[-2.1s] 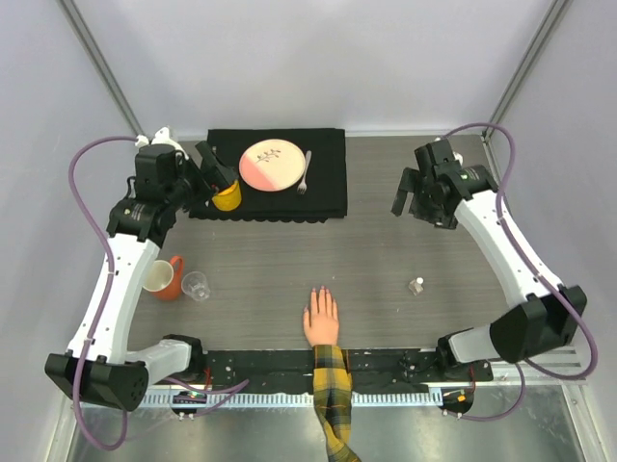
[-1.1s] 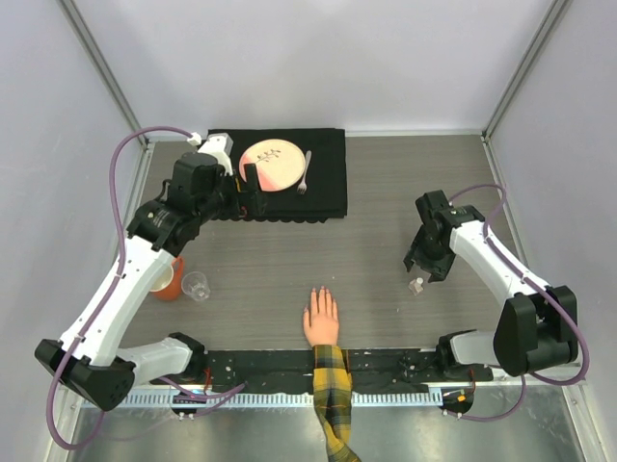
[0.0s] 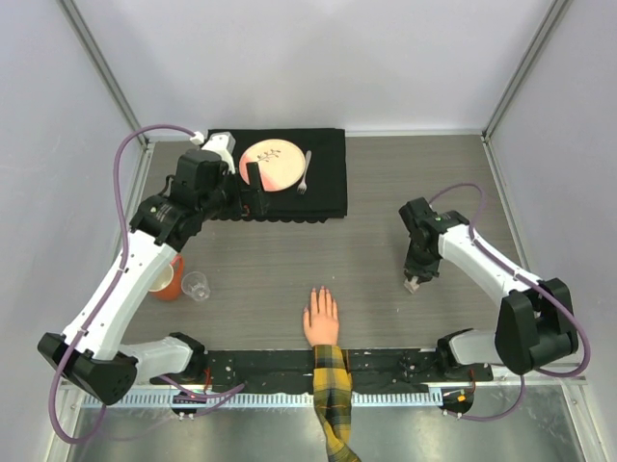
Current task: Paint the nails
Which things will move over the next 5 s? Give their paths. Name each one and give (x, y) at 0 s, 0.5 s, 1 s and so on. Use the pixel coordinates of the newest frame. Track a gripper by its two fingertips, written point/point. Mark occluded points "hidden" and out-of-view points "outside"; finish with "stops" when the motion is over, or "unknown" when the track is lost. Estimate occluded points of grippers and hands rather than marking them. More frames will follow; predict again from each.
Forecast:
clear nail polish bottle: (411, 286) (362, 260) (327, 249) (313, 256) (306, 268) (306, 269) (305, 270) (304, 266) (303, 261) (290, 229) (284, 221)
white cap with brush: (415, 279) (369, 257) (334, 244) (318, 248) (312, 260) (311, 262) (310, 264) hidden hidden (291, 217) hidden
robot's left gripper: (233, 202)/(269, 200) (286, 238)/(306, 231) (292, 249)/(307, 258) (298, 252)/(306, 272) (305, 261)/(307, 278) (307, 267)/(308, 279) (307, 269)/(308, 280) (307, 271)/(308, 280) (304, 256)/(306, 263) (291, 230)/(297, 234) (285, 220)/(290, 223)
robot's right gripper: (413, 280)/(418, 281) (359, 253)/(363, 251) (328, 235)/(332, 234) (317, 243)/(321, 242) (312, 260)/(315, 259) (312, 262)/(316, 260) (308, 266)/(313, 264) (308, 266)/(312, 264) (303, 257)/(320, 255) (291, 204)/(314, 207) (283, 199)/(303, 199)

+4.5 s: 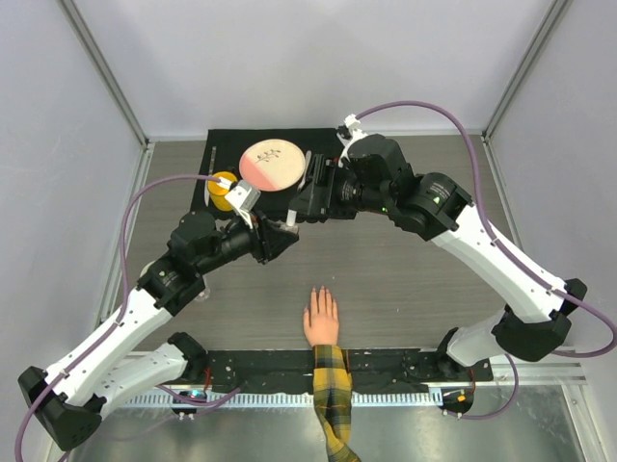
clear nail polish bottle: (290, 229) (284, 221) (286, 224) (297, 241) (297, 243) (284, 223) (278, 221) (279, 229) (285, 238) (281, 233) hidden
white cap with brush: (291, 218) hidden hidden (294, 238) (289, 224) (280, 212) hidden hidden (287, 227) (281, 220) hidden
robot's left gripper: (292, 230)/(297, 235) (285, 220)/(290, 223) (284, 220)/(290, 222) (304, 239)/(306, 242) (304, 248)/(305, 254) (284, 218)/(289, 223) (279, 215)/(286, 220) (288, 239)/(292, 245) (299, 259)/(300, 266) (277, 224)/(282, 231) (273, 215)/(279, 221)
robot's right gripper: (292, 205)/(315, 208) (284, 199)/(304, 198) (277, 202)/(286, 201) (287, 222)/(289, 220) (282, 231)/(285, 226) (282, 193)/(304, 188) (272, 204)/(282, 201) (284, 226)/(286, 224) (290, 246)/(292, 240) (283, 198)/(304, 189) (263, 205)/(277, 200)

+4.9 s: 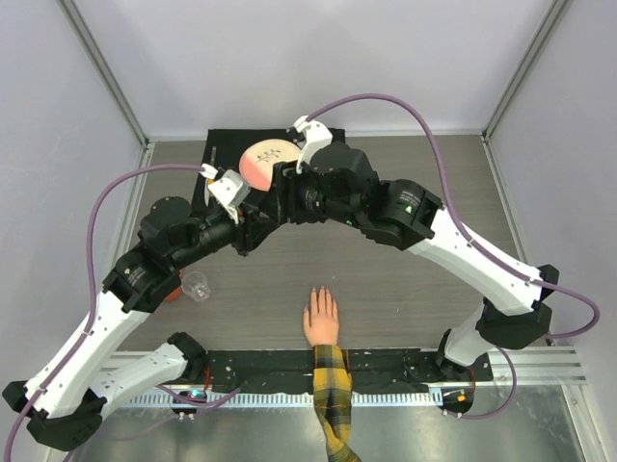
clear nail polish bottle: hidden (276, 231) (291, 251) (283, 224) (279, 219) (286, 238) (290, 251) (270, 220) (267, 216) (286, 246) (286, 243)
white cap with brush: hidden hidden (294, 236) (284, 211) hidden hidden (291, 232) (271, 207) hidden hidden hidden
robot's left gripper: (273, 215)/(279, 221) (280, 229)/(285, 236) (299, 261)/(300, 268) (286, 224)/(291, 231) (278, 211)/(284, 217) (290, 235)/(294, 242) (297, 255)/(297, 262) (273, 220)/(278, 227) (272, 212)/(278, 218) (293, 251)/(295, 258) (298, 251)/(299, 259)
robot's right gripper: (262, 204)/(280, 198) (273, 218)/(276, 215) (288, 246)/(288, 242) (286, 196)/(306, 186) (265, 199)/(286, 192) (281, 224)/(284, 221) (285, 240)/(287, 234) (279, 196)/(295, 185) (263, 203)/(277, 195) (285, 239)/(286, 235) (289, 249)/(293, 233)

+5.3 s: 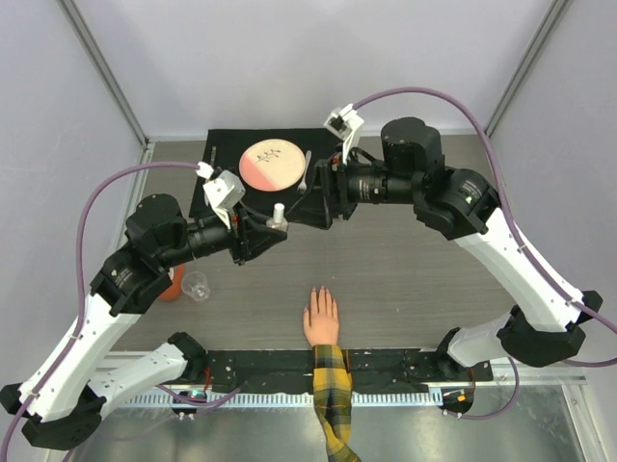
clear nail polish bottle: (278, 224) (268, 218) (264, 217) (286, 248) (284, 240) (274, 224) (273, 222) (276, 229) (286, 247) (290, 255) (275, 231)
white cap with brush: (279, 211) hidden hidden (290, 233) (287, 225) (279, 215) hidden hidden hidden hidden (284, 226)
robot's left gripper: (282, 225)/(286, 233) (264, 209)/(270, 215) (265, 212)/(271, 218) (296, 252)/(297, 260) (290, 241)/(292, 250) (277, 221)/(282, 228) (276, 221)/(281, 228) (280, 230)/(284, 237) (295, 263)/(296, 271) (298, 263)/(298, 271) (271, 218)/(276, 226)
robot's right gripper: (288, 215)/(304, 200) (258, 196)/(277, 187) (262, 201)/(263, 200) (291, 242)/(291, 238) (292, 231)/(305, 213) (283, 195)/(304, 186) (275, 208)/(284, 204) (273, 218)/(280, 214) (293, 251)/(295, 246) (295, 254)/(298, 240) (281, 193)/(305, 180)

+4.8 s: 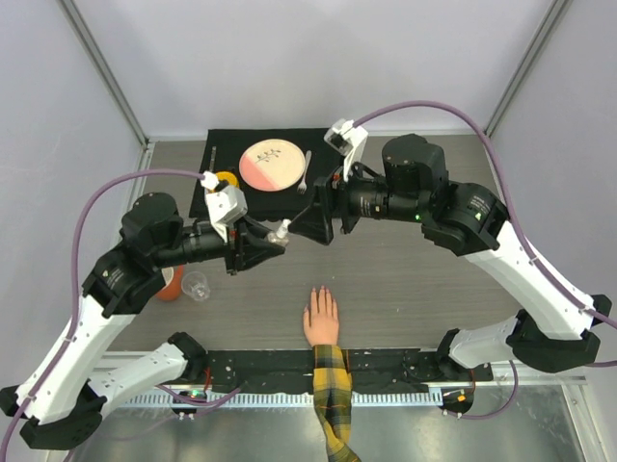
clear nail polish bottle: (278, 238) (271, 222) (265, 205) (279, 229) (295, 248) (275, 215) (265, 196) (266, 196) (269, 199) (282, 229) (288, 243)
white cap with brush: (284, 226) hidden hidden hidden (299, 231) (280, 200) hidden hidden hidden (294, 230) hidden
robot's left gripper: (282, 239)/(285, 248) (269, 204)/(275, 212) (269, 202)/(275, 209) (289, 239)/(292, 247) (302, 251)/(301, 259) (281, 213)/(285, 222) (269, 195)/(275, 203) (271, 194)/(277, 201) (274, 197)/(280, 204) (291, 236)/(293, 245) (293, 244)/(294, 252)
robot's right gripper: (291, 223)/(310, 203) (267, 187)/(287, 180) (269, 193)/(277, 190) (282, 228)/(284, 224) (295, 238)/(296, 234) (279, 208)/(296, 194) (266, 179)/(286, 173) (265, 186)/(281, 181) (270, 191)/(276, 189) (290, 228)/(292, 225) (284, 234)/(293, 219)

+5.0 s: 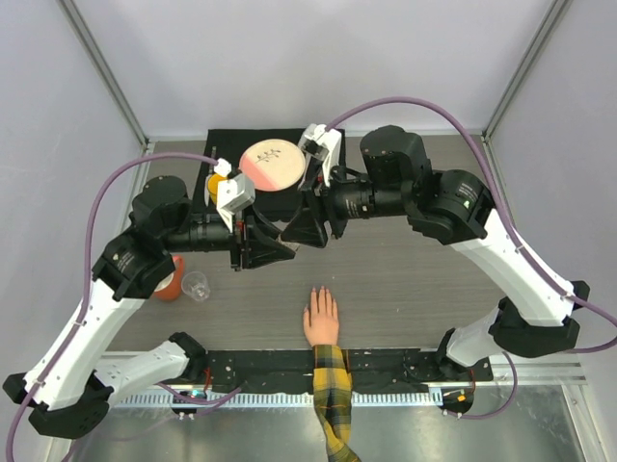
clear nail polish bottle: (288, 244) (266, 211) (266, 210) (294, 245) (291, 246) (287, 242) (286, 241) (285, 237) (271, 227) (250, 212) (244, 195)
white cap with brush: hidden (271, 197) hidden hidden hidden (300, 224) (300, 223) (299, 220) (300, 210) (311, 216) (322, 247)
robot's left gripper: (293, 244)/(294, 252) (271, 208)/(276, 217) (269, 205)/(275, 214) (301, 248)/(302, 256) (297, 248)/(298, 256) (291, 245)/(292, 254) (290, 243)/(291, 252) (289, 240)/(291, 249) (287, 235)/(289, 243) (247, 207)/(254, 214) (247, 196)/(255, 202)
robot's right gripper: (284, 234)/(293, 218) (273, 200)/(288, 190) (263, 198)/(270, 194) (299, 234)/(300, 230) (294, 233)/(295, 229) (300, 215)/(302, 212) (301, 214)/(302, 211) (299, 212)/(301, 208) (298, 206)/(301, 204) (315, 205)/(319, 204) (320, 243)/(325, 243)

